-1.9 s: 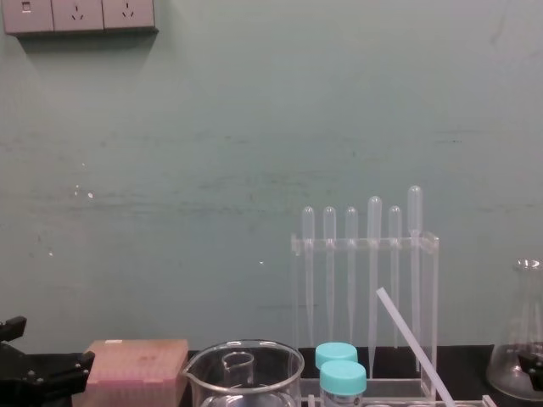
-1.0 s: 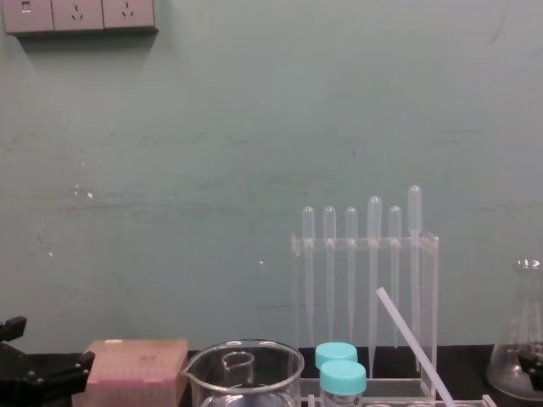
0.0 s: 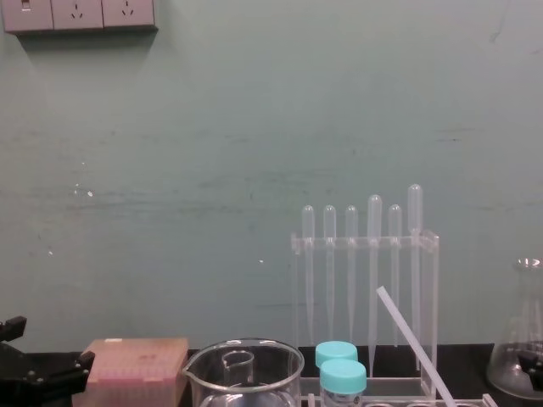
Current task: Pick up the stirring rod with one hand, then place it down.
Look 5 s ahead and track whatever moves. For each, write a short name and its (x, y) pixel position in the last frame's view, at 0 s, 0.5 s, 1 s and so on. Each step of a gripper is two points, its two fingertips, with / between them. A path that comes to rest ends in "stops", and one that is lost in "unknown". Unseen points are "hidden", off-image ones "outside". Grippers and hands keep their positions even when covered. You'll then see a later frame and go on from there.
white plastic stirring rod: (440, 387) (440, 387) (440, 387) (440, 387) (440, 387) (440, 387) (440, 387) (441, 386) (441, 364) (440, 292) (458, 237)
right black gripper: (523, 360)/(541, 324) (521, 319)/(541, 282) (425, 277)/(476, 233) (394, 290)/(446, 252) (379, 316)/(425, 288) (364, 343)/(405, 323) (370, 338)/(396, 325) (384, 334)/(392, 328) (388, 305)/(396, 300) (398, 222)/(406, 217) (428, 164)/(437, 156)

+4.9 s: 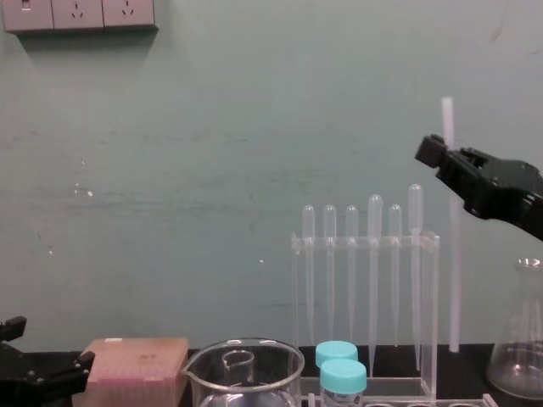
white plastic stirring rod: (453, 225) (478, 287) (476, 284) (475, 282) (475, 282) (475, 282) (475, 282) (475, 282) (475, 281) (478, 274) (463, 296)
right black gripper: (423, 152)/(433, 143) (445, 215)/(454, 206) (442, 212)/(452, 203) (441, 210)/(452, 202) (441, 210)/(451, 202) (441, 210)/(451, 202) (441, 210)/(451, 202) (441, 210)/(451, 202) (441, 210)/(452, 201) (445, 203)/(455, 193) (425, 228)/(435, 219)

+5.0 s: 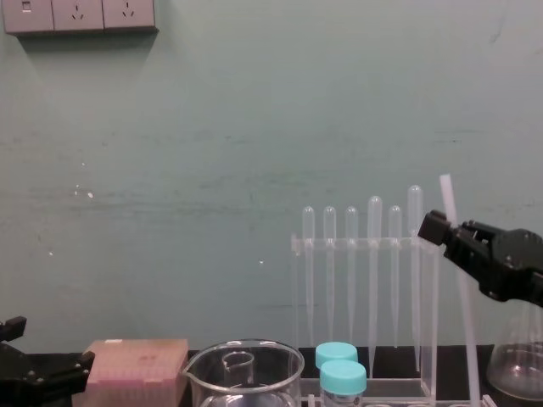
white plastic stirring rod: (463, 296) (455, 325) (447, 355) (441, 379) (441, 382) stops
right black gripper: (425, 228)/(435, 219) (412, 262)/(421, 253) (399, 296)/(407, 287) (388, 319)/(398, 309) (384, 302)/(406, 283) (381, 284)/(415, 257) (452, 224)/(501, 212) (484, 335)/(535, 329) (482, 332)/(534, 326) (481, 330)/(533, 324) (480, 327)/(532, 321)

